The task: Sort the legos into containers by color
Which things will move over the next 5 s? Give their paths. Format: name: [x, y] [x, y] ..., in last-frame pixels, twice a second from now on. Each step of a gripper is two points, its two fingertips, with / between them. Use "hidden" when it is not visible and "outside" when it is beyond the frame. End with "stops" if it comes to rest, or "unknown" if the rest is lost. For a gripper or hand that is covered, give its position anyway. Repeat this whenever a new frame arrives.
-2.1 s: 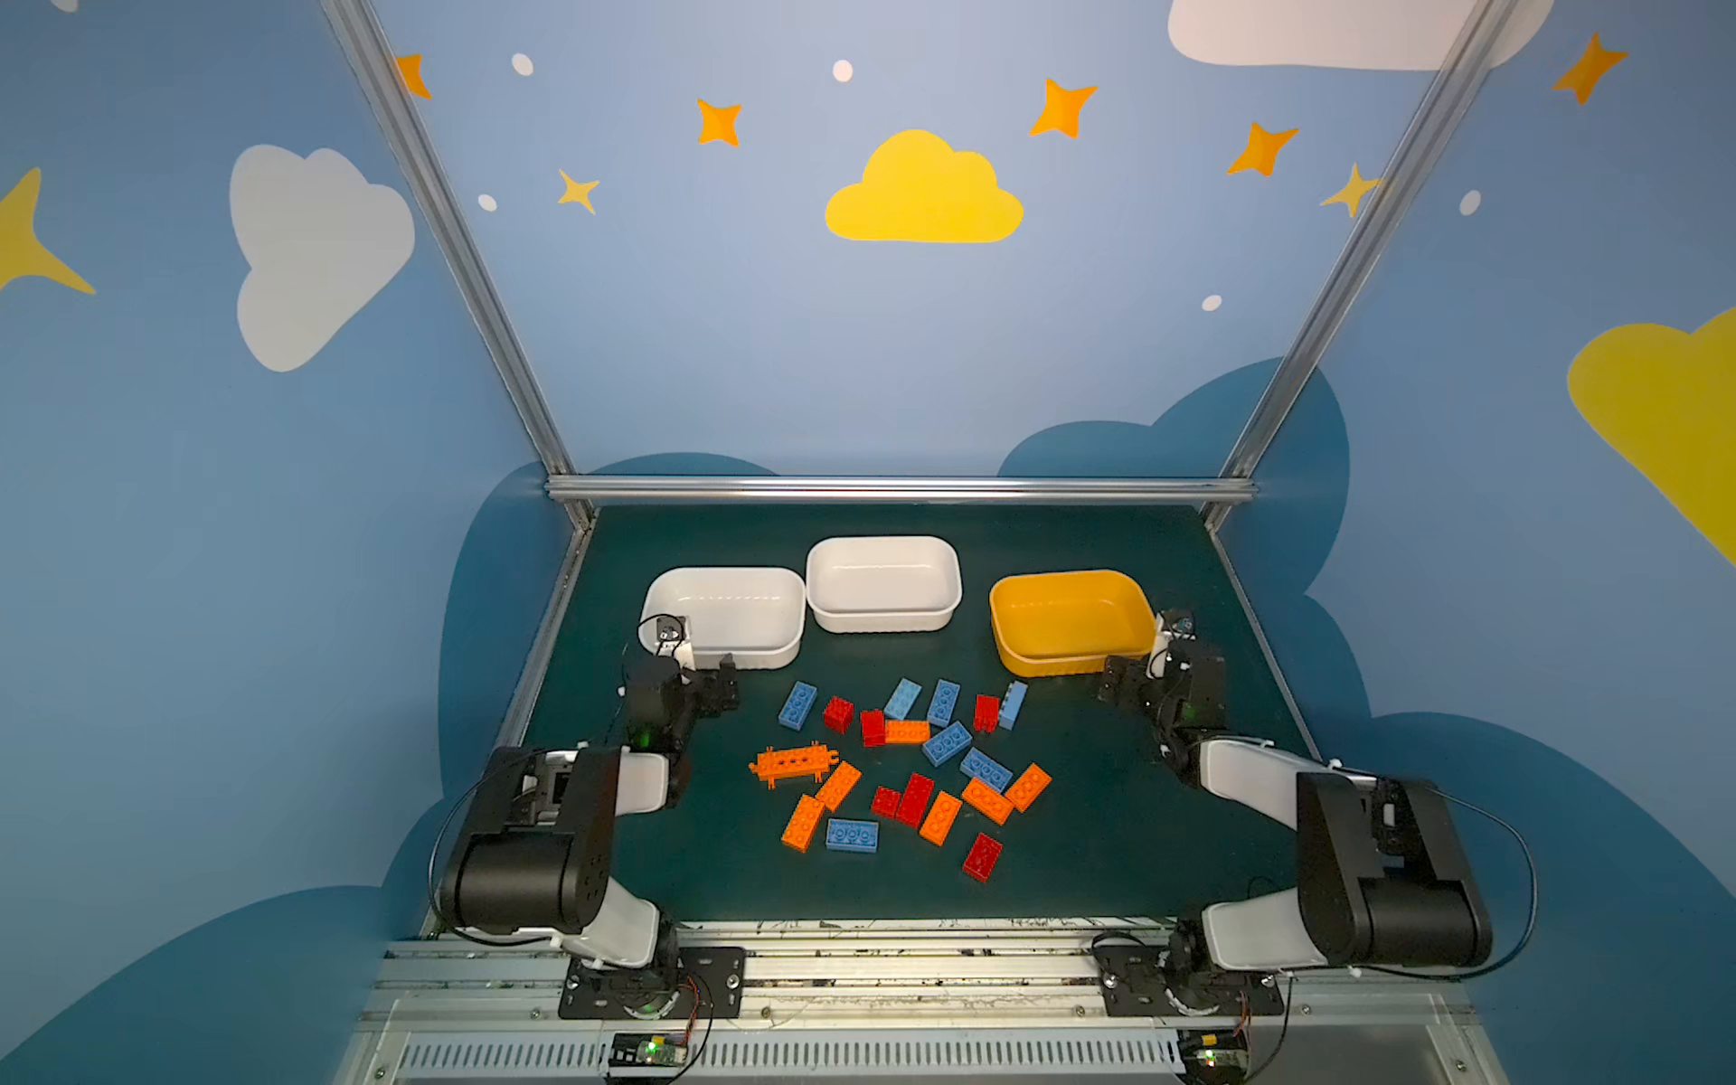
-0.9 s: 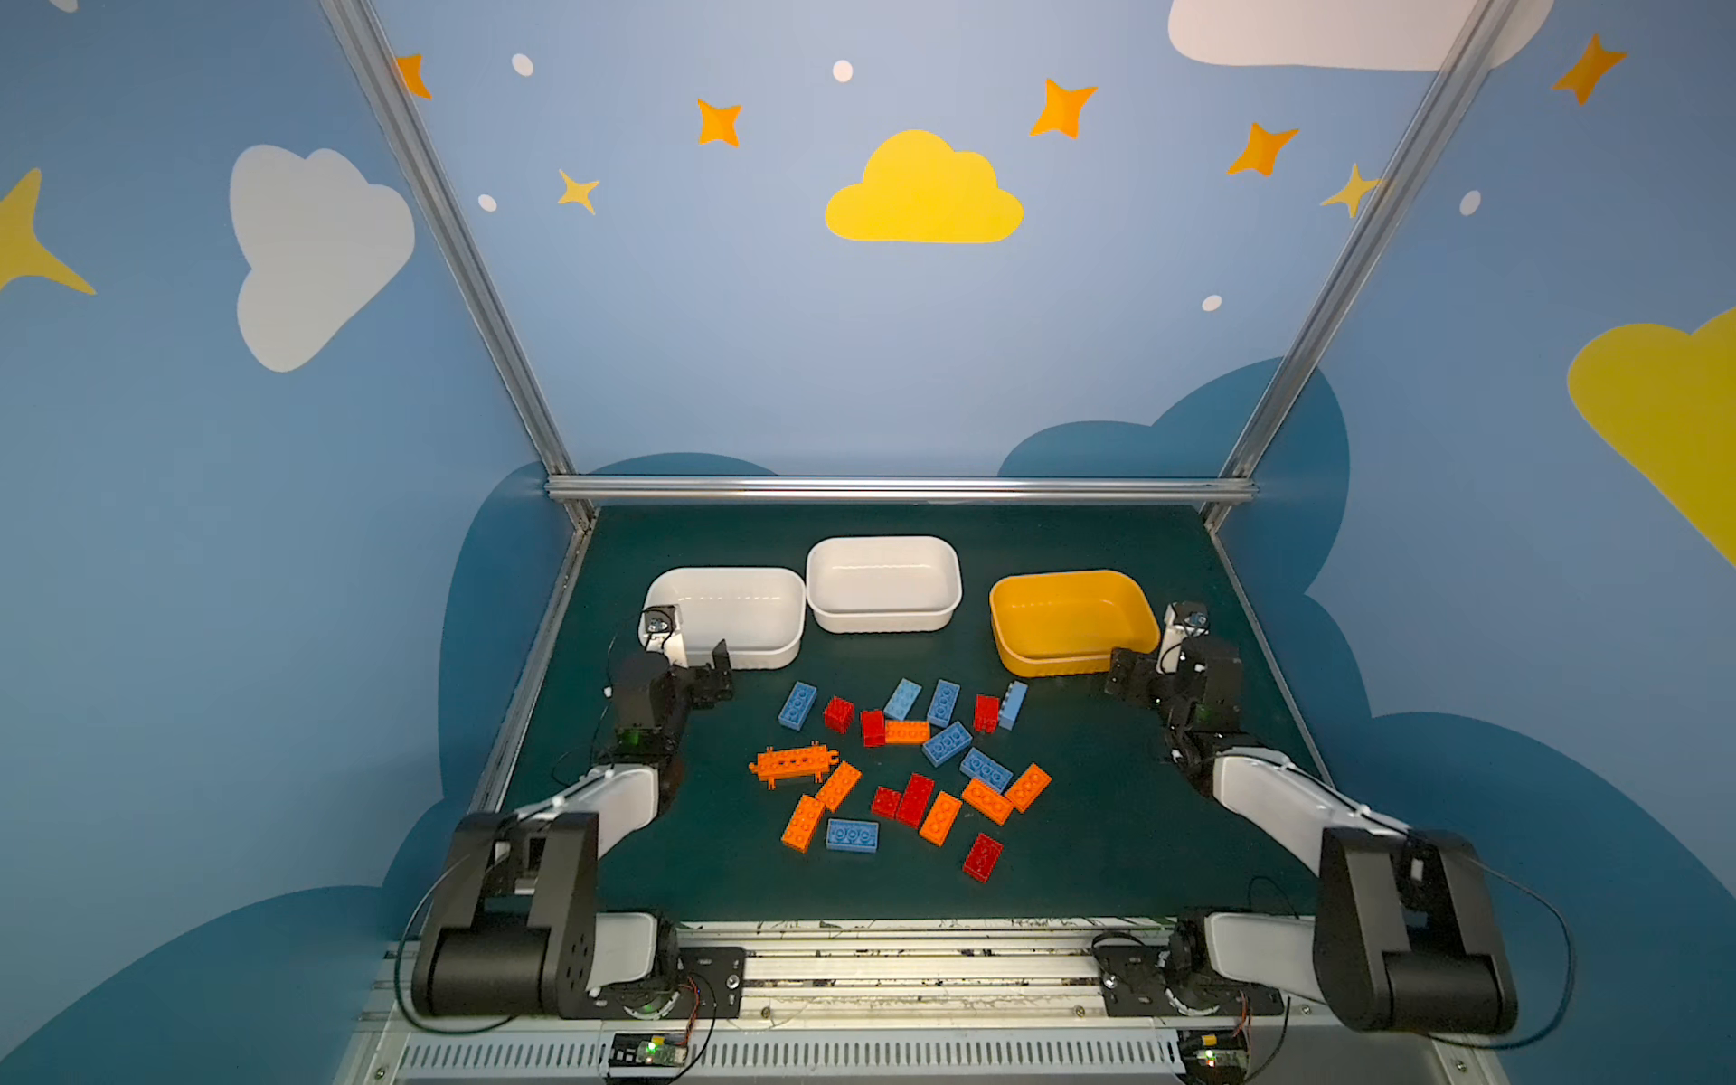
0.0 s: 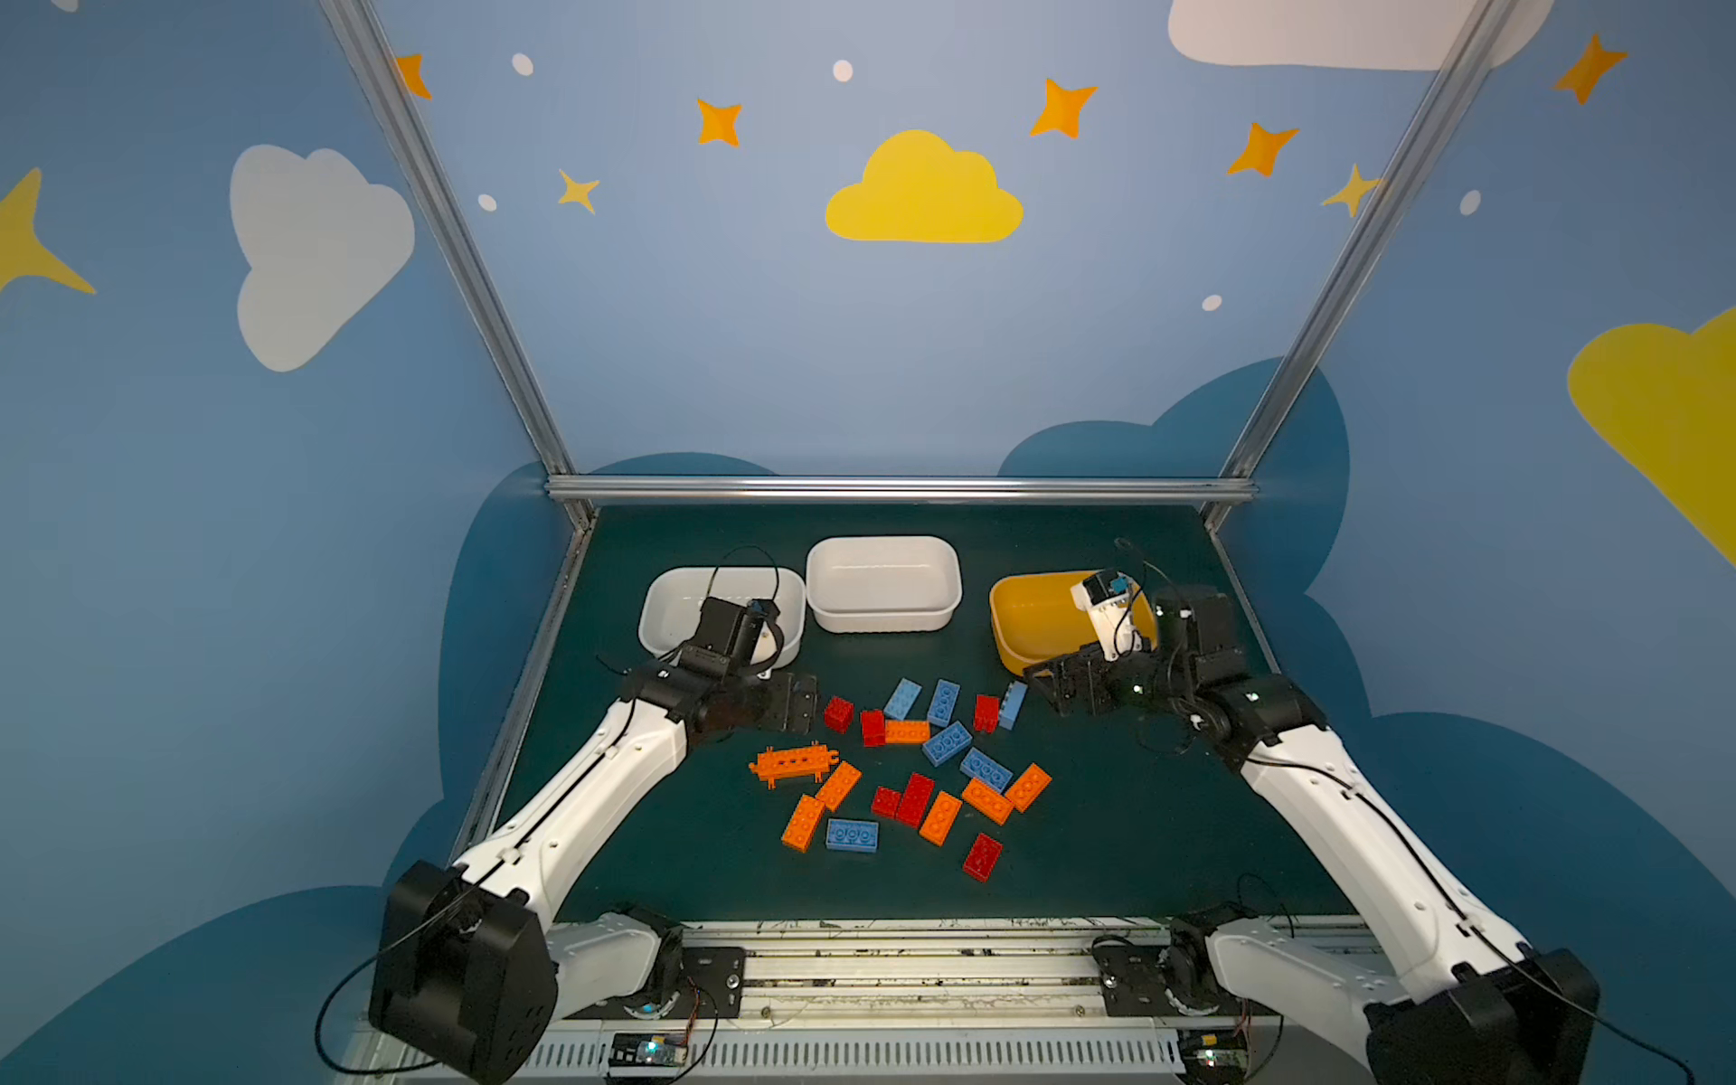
blue lego brick: [798, 705] hidden [798, 705] [798, 705] hidden [702, 636] stops
orange lego wagon base: [795, 765] [795, 765] [795, 765] [795, 765] [795, 765] [795, 765] [795, 765] [795, 765] [799, 749] [807, 722] [815, 694]
robot's left gripper: [751, 694]/[816, 701] [759, 700]/[811, 710] [773, 698]/[808, 708] [784, 702]/[803, 709] [726, 610]/[750, 612] [693, 615]/[717, 610] [707, 623]/[754, 619] [776, 720]/[817, 750] [789, 740]/[813, 781] [791, 750]/[802, 774] [804, 708]/[815, 725]
robot's right gripper: [1026, 673]/[1078, 653] [1014, 718]/[1065, 691] [1016, 717]/[1068, 690] [1023, 715]/[1077, 687] [1014, 702]/[1066, 676] [1001, 693]/[1051, 669] [1001, 694]/[1051, 669] [1003, 697]/[1052, 671] [1003, 710]/[1052, 686] [1003, 711]/[1052, 686] [1016, 702]/[1067, 681]

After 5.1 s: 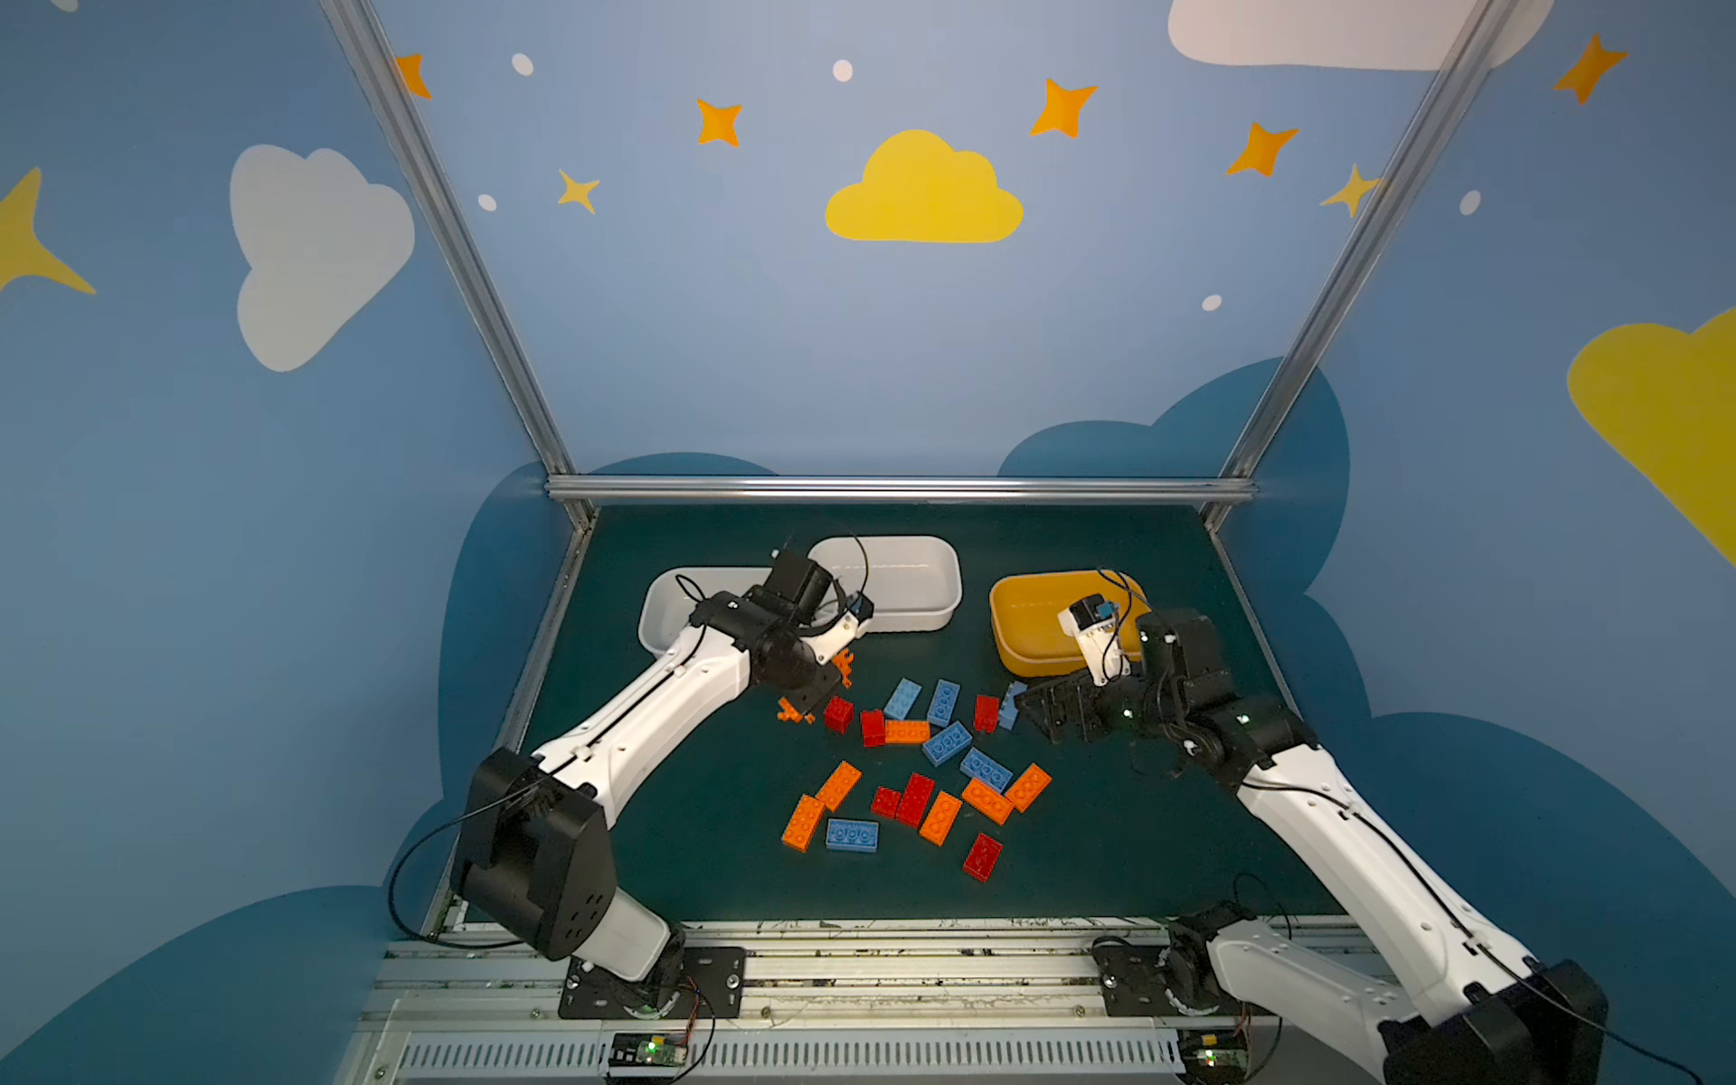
orange lego wagon base: [816, 689] [832, 596] [839, 582] [841, 589] hidden [841, 589] hidden hidden hidden [841, 589] [841, 589]
small red lego brick: [838, 713] [838, 713] [838, 713] [838, 713] [838, 713] [838, 713] hidden hidden hidden hidden [1028, 643]
robot's left gripper: [811, 671]/[825, 687] [825, 576]/[843, 579] [825, 566]/[847, 566] [822, 579]/[869, 581] [803, 696]/[853, 706] [815, 705]/[854, 716] [823, 711]/[840, 716] [898, 605]/[917, 610] [1014, 584]/[1030, 589] [1008, 593]/[1041, 607] [933, 591]/[983, 610]
robot's right gripper: [1019, 699]/[1070, 679] [1019, 679]/[1070, 661] [1025, 675]/[1077, 659] [1024, 678]/[1075, 662] [1024, 689]/[1074, 672] [1023, 695]/[1072, 677] [1026, 695]/[1076, 677] [1060, 677]/[1116, 669] [1086, 650]/[1143, 648] [1083, 653]/[1137, 650] [1060, 662]/[1110, 656]

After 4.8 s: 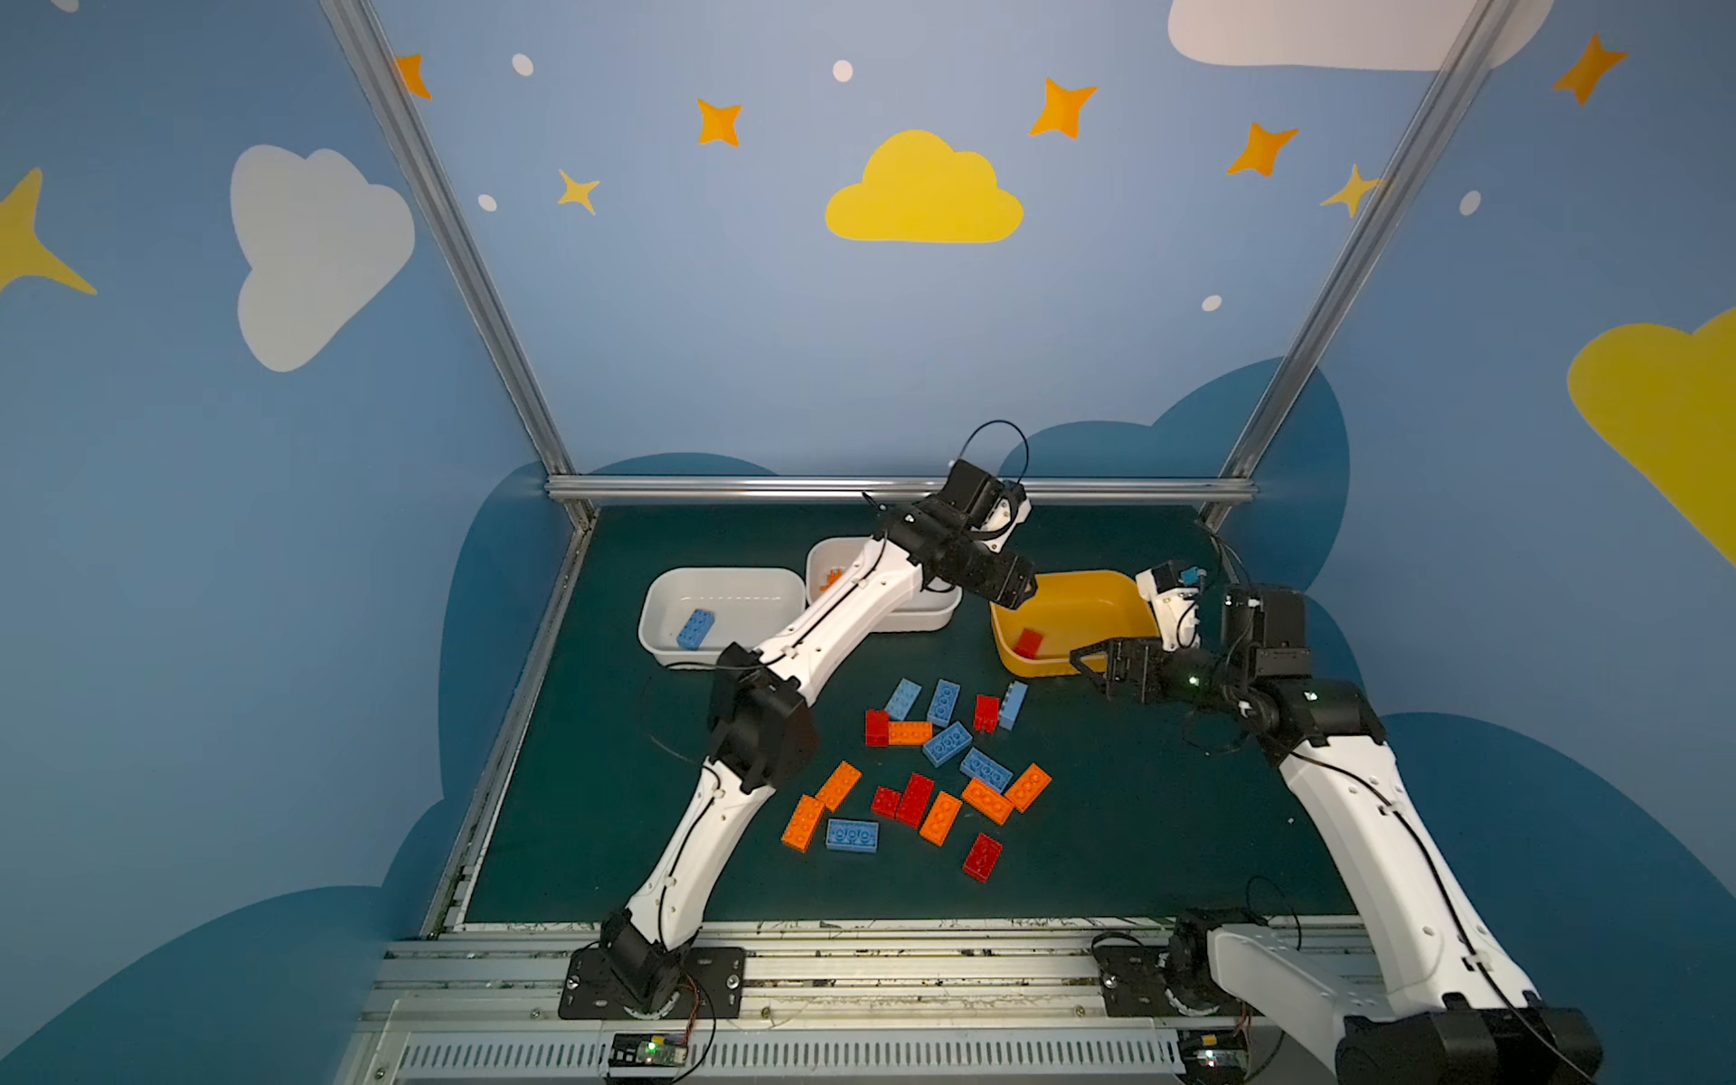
red lego brick: [876, 727] [876, 727] [876, 727] [870, 727] [871, 720] [903, 670] hidden [1021, 619] stops
robot's left gripper: [984, 568]/[1028, 586] [862, 686]/[912, 701] [853, 714]/[895, 723] [853, 718]/[881, 723] [855, 718]/[874, 721] [920, 634]/[939, 636] [1017, 596]/[1034, 599] [1007, 592]/[1044, 603] [892, 648]/[943, 672] [804, 751]/[854, 771] [814, 782]/[846, 794]
robot's right gripper: [1073, 656]/[1124, 652] [1045, 672]/[1094, 663] [1041, 675]/[1090, 666] [1041, 678]/[1091, 669] [1041, 680]/[1091, 672] [1061, 676]/[1114, 669] [1066, 673]/[1121, 667] [1068, 672]/[1122, 666] [1061, 674]/[1112, 665] [1040, 690]/[1089, 677] [1042, 694]/[1092, 681]

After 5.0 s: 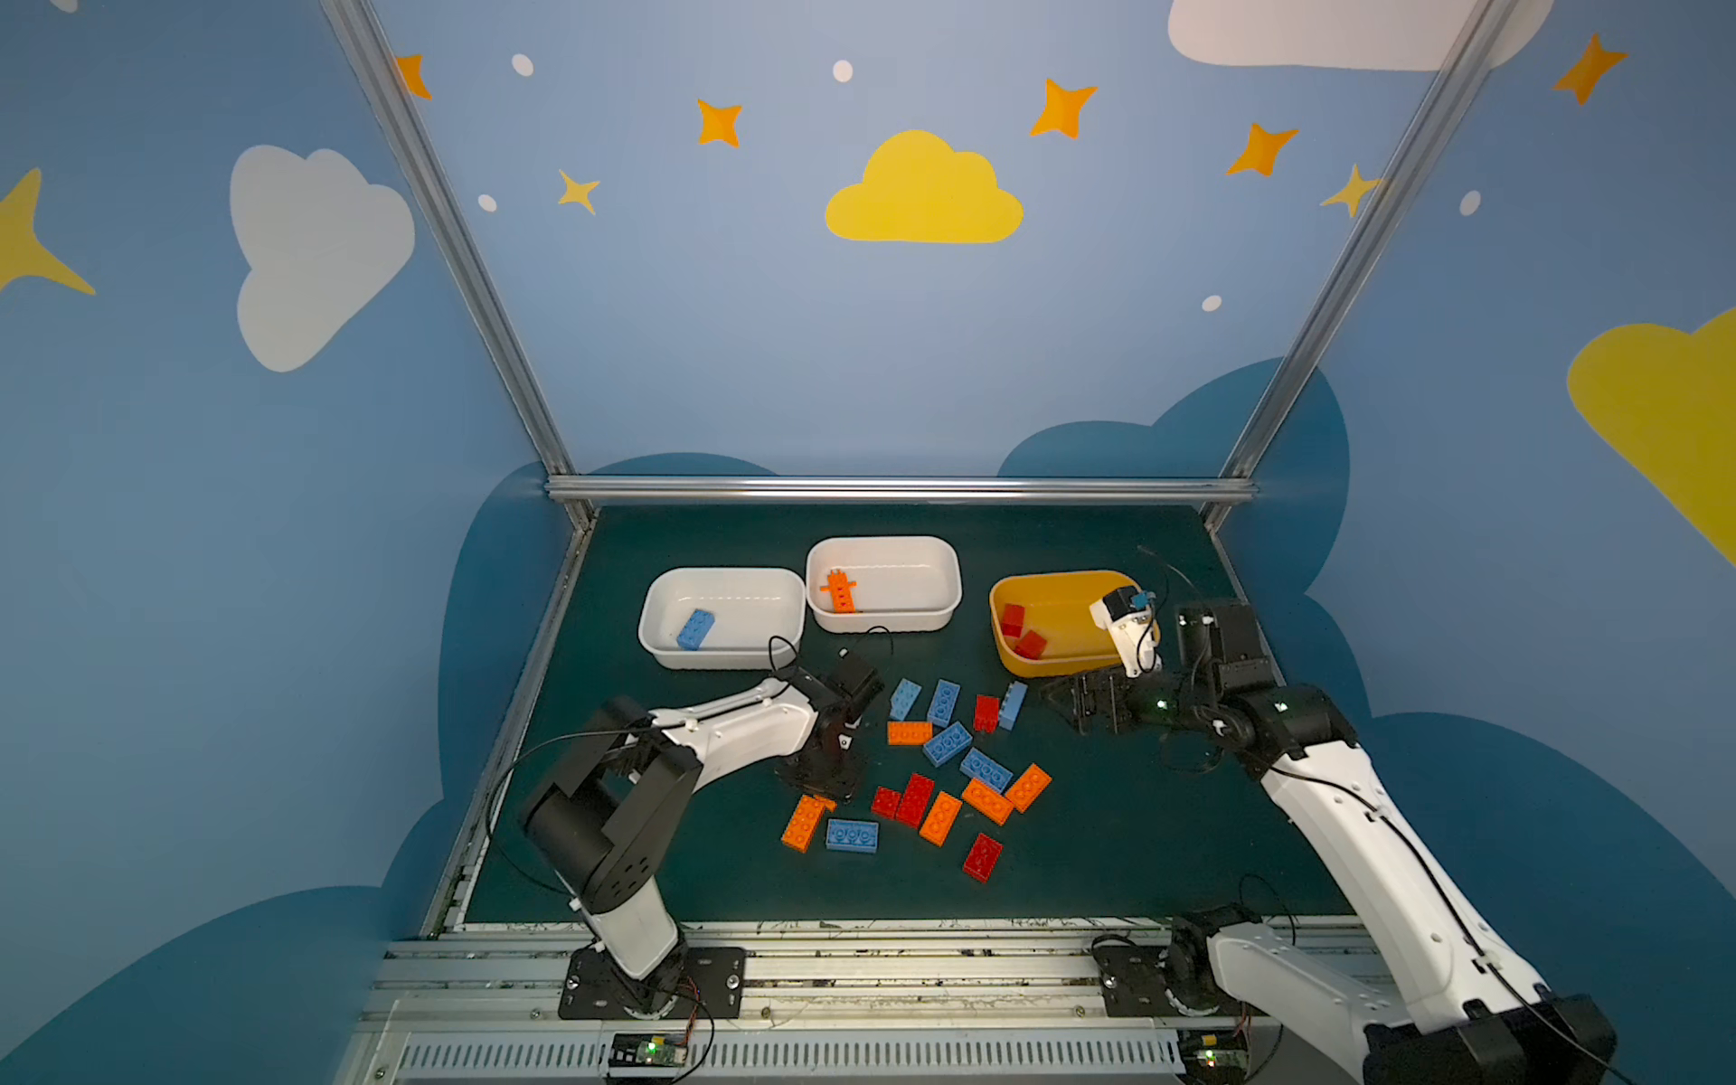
orange lego brick: [838, 787] [836, 784] [814, 654] [861, 576] [870, 579] stops
orange lego brick: [803, 822] [803, 822] [803, 822] [803, 822] [803, 822] [803, 822] [803, 822] [803, 822] [801, 822] [824, 733] [852, 622]
robot's left gripper: [814, 782]/[846, 794] [821, 779]/[839, 785] [800, 650]/[819, 651] [851, 577]/[867, 576] [841, 576]/[870, 574] [825, 615]/[872, 619] [777, 772]/[829, 777] [774, 838]/[818, 842] [786, 822]/[815, 826] [811, 747]/[832, 749] [857, 601]/[876, 601]

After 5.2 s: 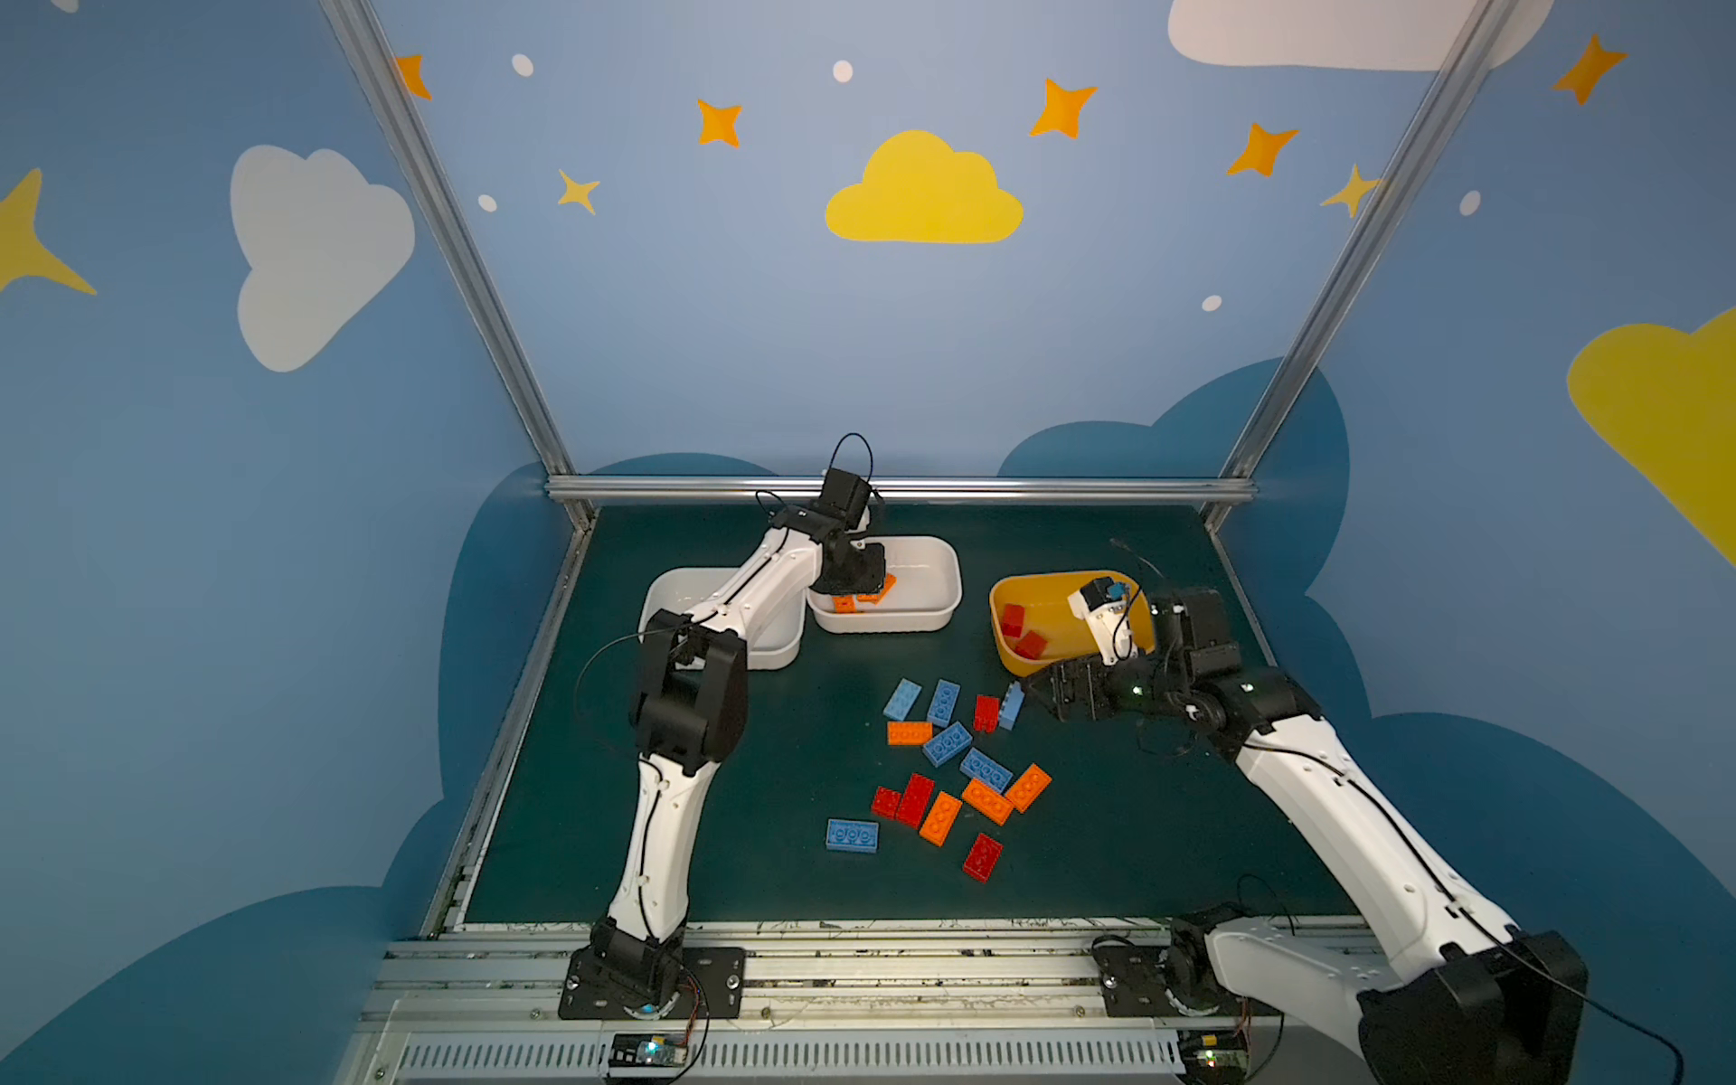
blue lego brick: [852, 835] [852, 835] [852, 835] [852, 835] [852, 835] [852, 835] hidden hidden [734, 619] stops
robot's left gripper: [858, 580]/[875, 579] [843, 572]/[881, 573] [859, 633]/[902, 648] [848, 761]/[872, 805] [846, 800]/[859, 852] [849, 819]/[855, 854] [843, 814]/[847, 834] [754, 636]/[771, 643] [713, 610]/[730, 610] [693, 608]/[732, 606] [736, 609]/[784, 608]
robot's right gripper: [1025, 683]/[1074, 670] [1026, 681]/[1076, 668] [1026, 685]/[1074, 671] [1024, 687]/[1072, 672] [1024, 694]/[1071, 679] [1025, 698]/[1072, 683] [1028, 700]/[1076, 686] [1016, 694]/[1060, 681] [979, 698]/[1018, 682] [972, 696]/[1012, 679] [985, 697]/[1029, 677]

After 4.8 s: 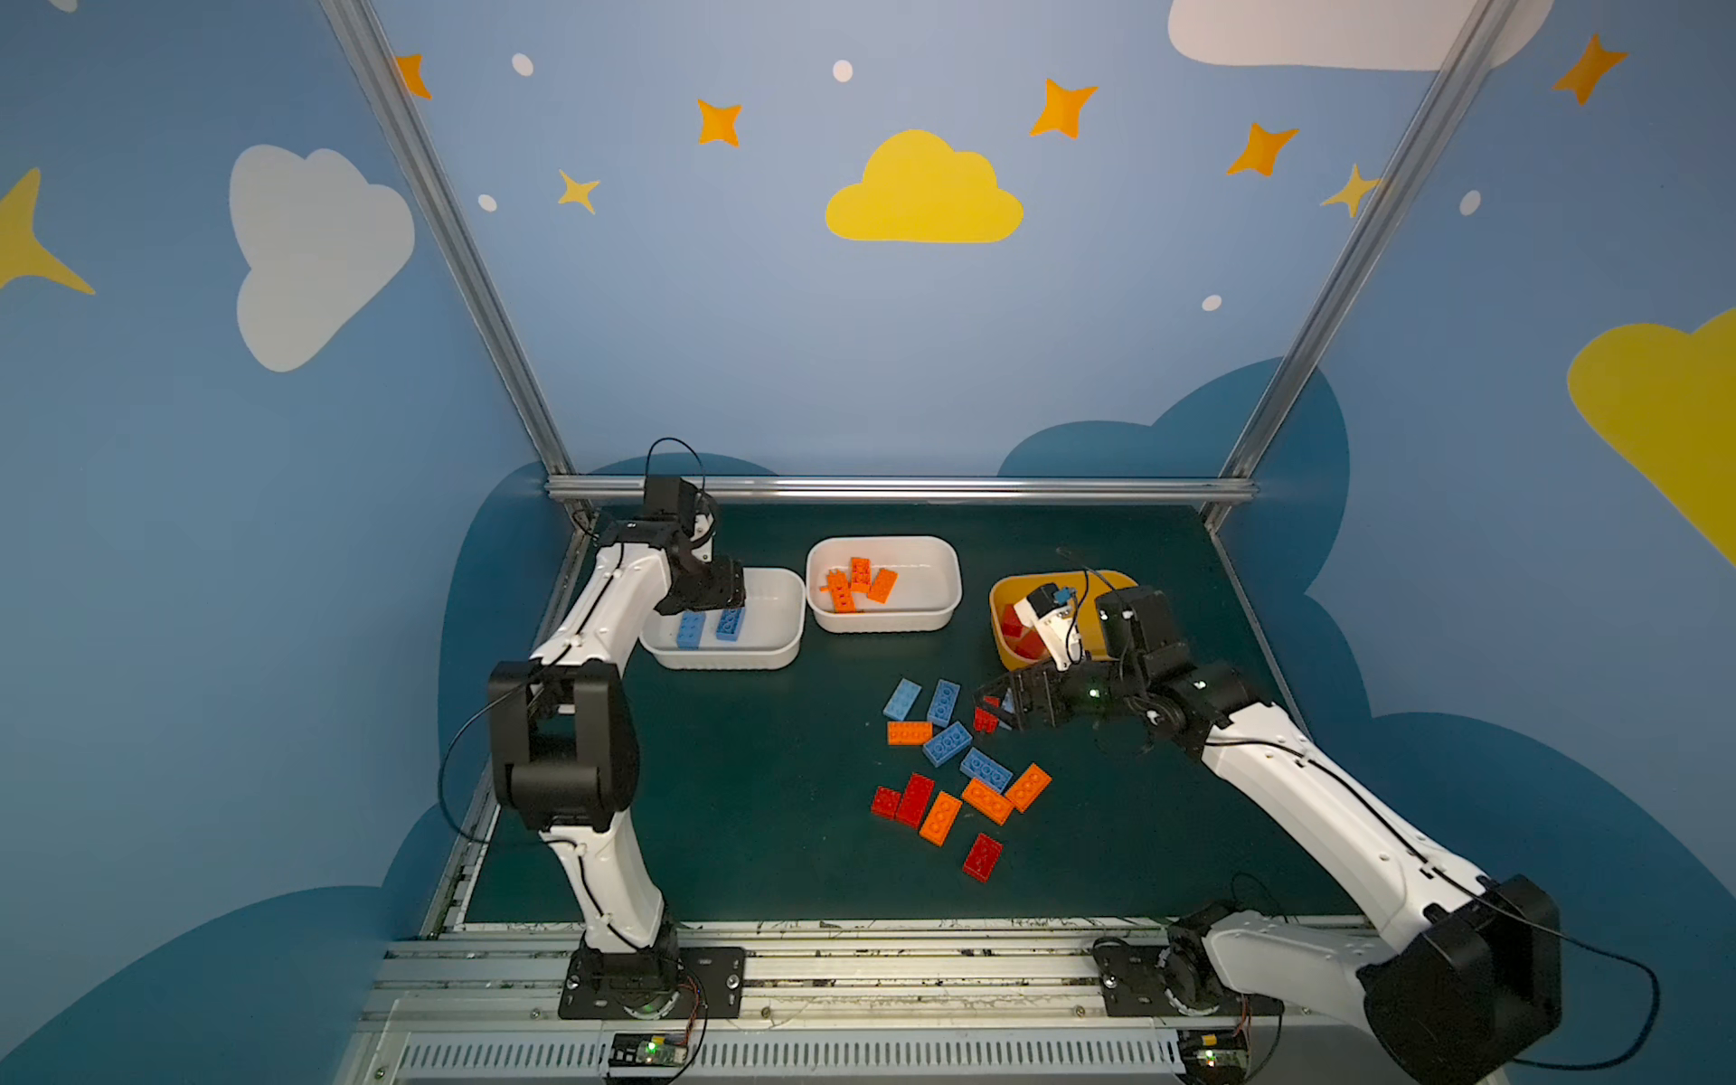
blue lego brick: [903, 700] [903, 700] [903, 700] [903, 700] [901, 700] hidden [705, 627] [705, 627] hidden [705, 627] [705, 627]
robot's left gripper: [694, 600]/[740, 595] [811, 669]/[858, 673] [870, 676]/[912, 686] [883, 689]/[915, 702] [881, 690]/[898, 697] [765, 601]/[785, 603] [697, 611]/[719, 611] [699, 608]/[743, 607] [849, 678]/[887, 697] [897, 701]/[919, 737] [899, 709]/[911, 745]
robot's right gripper: [976, 698]/[1018, 679] [1002, 687]/[1050, 668] [1012, 693]/[1062, 676] [1021, 693]/[1071, 678] [1025, 697]/[1075, 682] [1021, 696]/[1069, 682] [1017, 698]/[1065, 685] [1014, 694]/[1061, 681] [1016, 694]/[1063, 681] stops

